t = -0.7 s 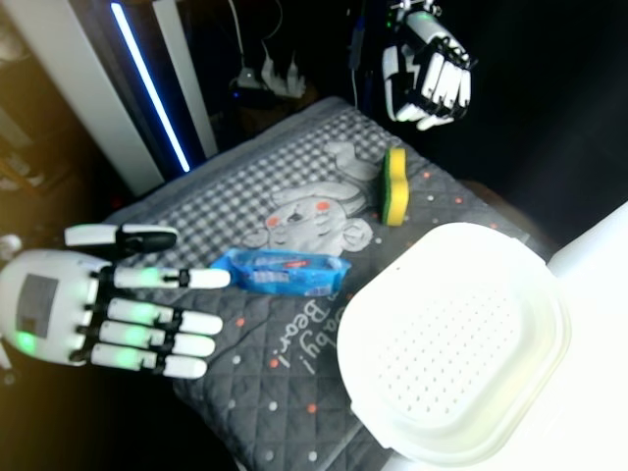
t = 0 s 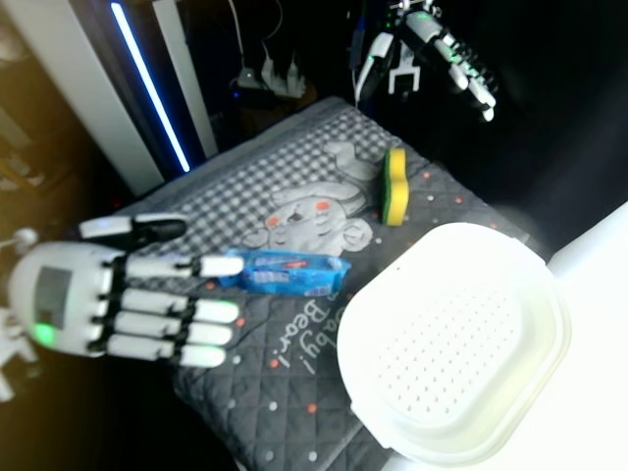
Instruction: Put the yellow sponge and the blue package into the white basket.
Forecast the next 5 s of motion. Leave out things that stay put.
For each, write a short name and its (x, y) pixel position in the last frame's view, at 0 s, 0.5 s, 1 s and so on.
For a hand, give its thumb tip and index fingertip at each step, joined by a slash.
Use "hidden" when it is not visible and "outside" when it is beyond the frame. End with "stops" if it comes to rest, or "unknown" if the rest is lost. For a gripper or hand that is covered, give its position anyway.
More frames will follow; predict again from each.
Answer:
yellow and green sponge: (394, 186) (394, 186) (394, 186) (394, 186) (389, 179) (418, 132) (480, 193) (506, 265) (493, 247) (490, 238) (490, 238)
blue package: (282, 272) (282, 272) (282, 272) (282, 272) (264, 267) (309, 240) (392, 282) (420, 316) (436, 314) (444, 314) (444, 314)
left robot hand: (185, 227)/(242, 265) (218, 214)/(287, 248) (238, 225)/(308, 255) (255, 243)/(325, 267) (254, 251)/(320, 262) (304, 218)/(382, 229) (396, 262)/(461, 283) (430, 299)/(483, 331) (418, 260)/(533, 302) (323, 206)/(431, 218) (239, 194)/(312, 213)
right robot hand: (360, 101)/(492, 107) (340, 131)/(461, 162) (350, 155)/(440, 188) (366, 179)/(420, 206) (373, 183)/(393, 199) (401, 130)/(424, 160) (453, 195)/(506, 220) (470, 266)/(537, 288) (420, 241)/(549, 289) (374, 162)/(531, 194) (354, 116)/(494, 136)

